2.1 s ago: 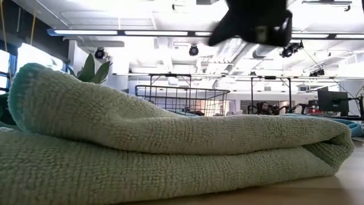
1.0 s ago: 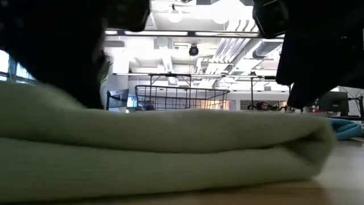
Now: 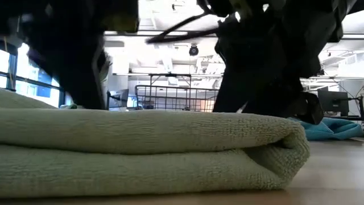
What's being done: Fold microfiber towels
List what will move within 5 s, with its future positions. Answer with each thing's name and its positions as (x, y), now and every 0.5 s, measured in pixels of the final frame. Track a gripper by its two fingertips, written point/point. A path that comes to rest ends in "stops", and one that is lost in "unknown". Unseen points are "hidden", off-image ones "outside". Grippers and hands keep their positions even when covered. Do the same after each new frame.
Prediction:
light green folded towel: (138, 150) (115, 146) (114, 146) (140, 145) (219, 134) (219, 134) (219, 134) (218, 134) (217, 134) (214, 133) (203, 127)
robot's left gripper: (107, 118)/(105, 119) (74, 72)/(72, 69) (92, 104)/(92, 103) (151, 156)/(151, 156) (216, 130)/(216, 130) (176, 109)/(176, 109) (184, 125)/(184, 125) (190, 139)/(190, 139) (187, 140)/(187, 140) (186, 141)/(186, 141) (183, 99)/(184, 99)
robot's right gripper: (212, 126)/(228, 141) (222, 137)/(237, 148) (288, 82)/(293, 98) (277, 4)/(282, 24) (306, 11)/(310, 28) (290, 76)/(301, 88) (250, 110)/(268, 128) (237, 123)/(253, 141) (222, 131)/(237, 148) (224, 142)/(229, 147) (221, 132)/(221, 132)

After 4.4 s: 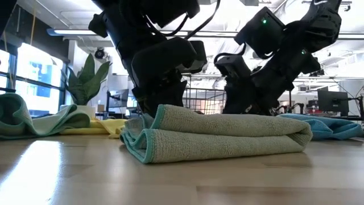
light green folded towel: (215, 134) (204, 128) (193, 121) (183, 100) (173, 79) (168, 83) (172, 102) (176, 108) (178, 110) stops
robot's left gripper: (186, 141)/(186, 141) (185, 112)/(185, 112) (153, 17)/(153, 16) outside outside outside outside outside stops
robot's right gripper: (221, 139)/(230, 148) (224, 137)/(224, 137) (196, 89)/(196, 89) (182, 52)/(182, 52) (174, 38)/(174, 38) (170, 63)/(170, 63) (179, 99)/(179, 99) (186, 103)/(186, 103) (186, 85)/(194, 87) (195, 78)/(199, 82) (237, 69)/(241, 68)

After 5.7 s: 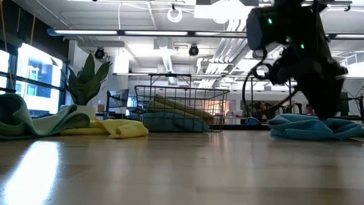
blue microfiber towel: (315, 127) (315, 127) (305, 123) (285, 104) (281, 78) (277, 61) (258, 62) (238, 57) (230, 47) (252, 59) (255, 64)
robot's right gripper: (322, 120)/(329, 118) (315, 144)/(324, 142) (312, 140)/(313, 140) (268, 25)/(268, 25) outside outside outside outside outside outside outside

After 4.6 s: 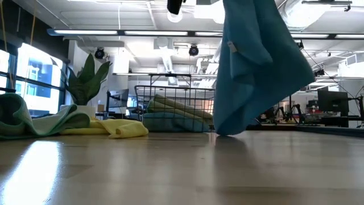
blue microfiber towel: (257, 63) (254, 65) (250, 64) (244, 62) (239, 60) (240, 60) (243, 67) (241, 75) (215, 73) (193, 68) (184, 64)
robot's left gripper: outside outside (228, 16)/(237, 2) (233, 15)/(237, 7) (236, 8)/(240, 2) (242, 23)/(249, 6) (251, 9)/(251, 8) (211, 4)/(211, 4) outside outside outside
robot's right gripper: outside outside outside outside outside outside outside outside outside outside (210, 2)/(210, 2)

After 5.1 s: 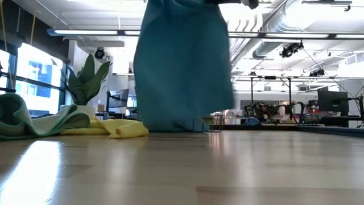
blue microfiber towel: (183, 63) (188, 77) (170, 77) (176, 91) (197, 110) (202, 118) (197, 124) (196, 126) (198, 131) stops
robot's left gripper: outside (143, 19)/(143, 19) (122, 20)/(122, 20) (102, 6)/(102, 6) (131, 86)/(131, 86) (142, 99)/(142, 99) (147, 102)/(147, 102) (160, 99)/(160, 99) (156, 100)/(154, 101) (142, 96)/(139, 91) (136, 86)/(132, 80)
robot's right gripper: (207, 1)/(207, 1) (227, 31)/(227, 31) (265, 50)/(265, 50) (288, 43)/(288, 44) (271, 83)/(271, 84) (257, 88)/(257, 88) (248, 111)/(252, 114) (249, 110)/(261, 118) (256, 95)/(266, 101) (247, 110)/(254, 110) (232, 115)/(234, 114)

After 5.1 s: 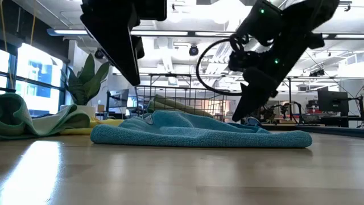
blue microfiber towel: (199, 133) (199, 133) (199, 133) (200, 133) (203, 134) (203, 135) (202, 136) (203, 136) (206, 136) (210, 136) (212, 136)
robot's left gripper: (136, 84)/(133, 77) (141, 81)/(139, 75) (141, 80)/(140, 74) (141, 80)/(140, 74) (143, 80)/(143, 75) (133, 89)/(132, 86) (149, 113)/(146, 115) (148, 137)/(144, 140) (143, 140)/(138, 141) (141, 141)/(136, 142) (147, 106)/(144, 100)
robot's right gripper: (232, 120)/(234, 120) (233, 124)/(236, 123) (231, 133)/(234, 132) (237, 124)/(237, 124) (247, 117)/(248, 117) (263, 91)/(271, 98) (303, 96)/(323, 111) (292, 136)/(314, 153) (277, 134)/(295, 147) (297, 144)/(298, 145) (307, 109)/(307, 109)

